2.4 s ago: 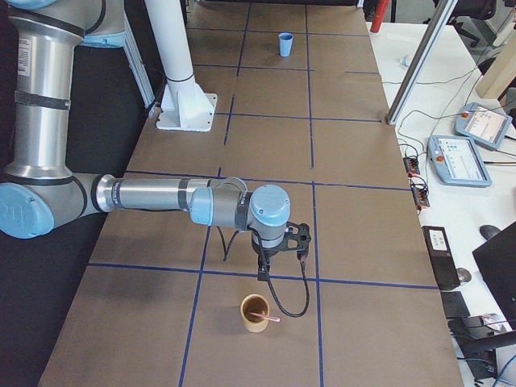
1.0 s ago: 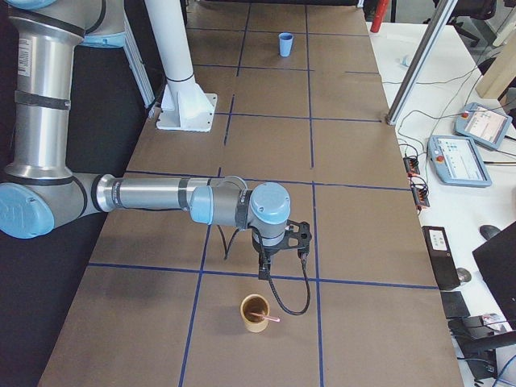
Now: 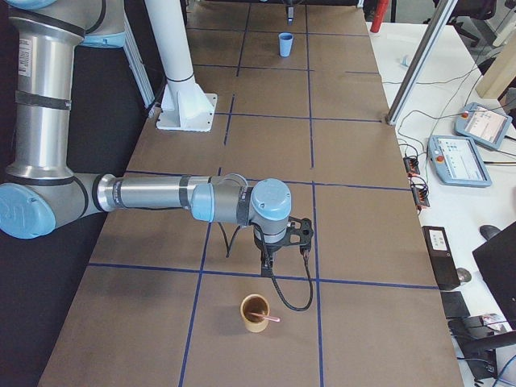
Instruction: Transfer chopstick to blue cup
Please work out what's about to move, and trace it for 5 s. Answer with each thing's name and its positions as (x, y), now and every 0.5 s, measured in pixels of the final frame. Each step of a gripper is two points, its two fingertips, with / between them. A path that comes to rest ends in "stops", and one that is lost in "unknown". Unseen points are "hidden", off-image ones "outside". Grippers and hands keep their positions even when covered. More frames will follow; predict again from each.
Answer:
blue cup: (285, 44) (285, 44) (285, 44) (286, 44) (287, 44) (292, 44) (290, 62) (285, 88) (283, 99) (283, 104) (281, 102)
robot's left gripper: (282, 18)/(284, 24) (280, 26)/(281, 33) (279, 31)/(280, 38) (280, 35)/(280, 38) (281, 33)/(281, 34) (288, 29)/(288, 30) (280, 58)/(280, 58) (278, 87)/(278, 87) (277, 99)/(277, 99) (277, 95)/(278, 96) (276, 92)/(276, 93)

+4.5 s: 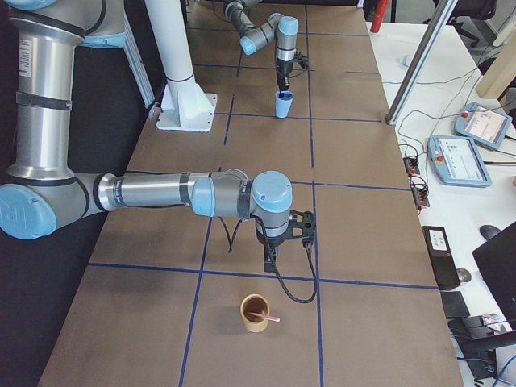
pink chopstick: (264, 317) (264, 317) (264, 317) (264, 317) (264, 317) (264, 317) hidden hidden hidden hidden (269, 304)
robot's left gripper: (277, 96)/(278, 96) (276, 92)/(276, 93) (275, 84)/(280, 92) (279, 61)/(284, 69) (288, 40)/(294, 48) (290, 35)/(297, 42) stops
robot's right gripper: (272, 236)/(270, 265) (271, 237)/(270, 265) (272, 237)/(270, 266) (272, 235)/(271, 264) (262, 256)/(258, 286) (261, 284)/(255, 315) (265, 294)/(259, 326) (272, 300)/(266, 332) (272, 312)/(269, 323) (279, 318)/(278, 322) (277, 299)/(276, 303)

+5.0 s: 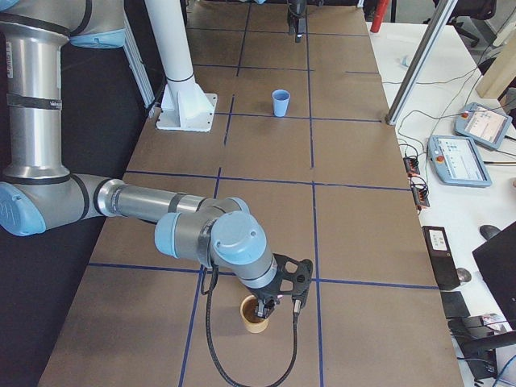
pink chopstick: (269, 304) (269, 248) (284, 174) (301, 98) (299, 84) (296, 76) (293, 71) (292, 79) (291, 88) (290, 94) (290, 94)
robot's left gripper: (287, 35)/(294, 42) (287, 27)/(292, 34) (291, 12)/(293, 20) outside/(294, 6) outside outside outside outside outside outside outside
robot's right gripper: (277, 297)/(276, 301) (279, 231)/(278, 235) (306, 133)/(306, 136) (311, 86)/(311, 88) (300, 62)/(301, 63) (303, 54)/(303, 55) (298, 59)/(298, 60) (293, 70)/(293, 71) (287, 68)/(287, 73) (294, 73)/(295, 87) (295, 114)/(300, 130)

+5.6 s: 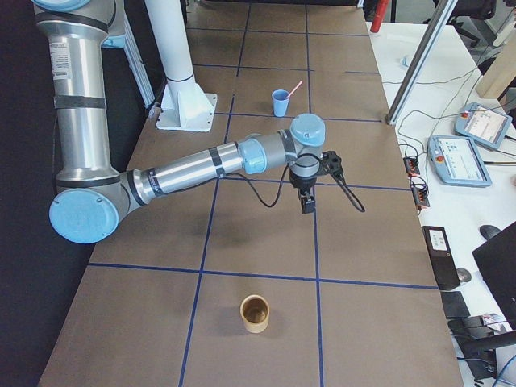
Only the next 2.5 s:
robot's right gripper: (297, 186)/(304, 209) (292, 213)/(296, 239) (284, 243)/(283, 272) (281, 257)/(278, 287) (277, 259)/(273, 289) (277, 259)/(273, 289)

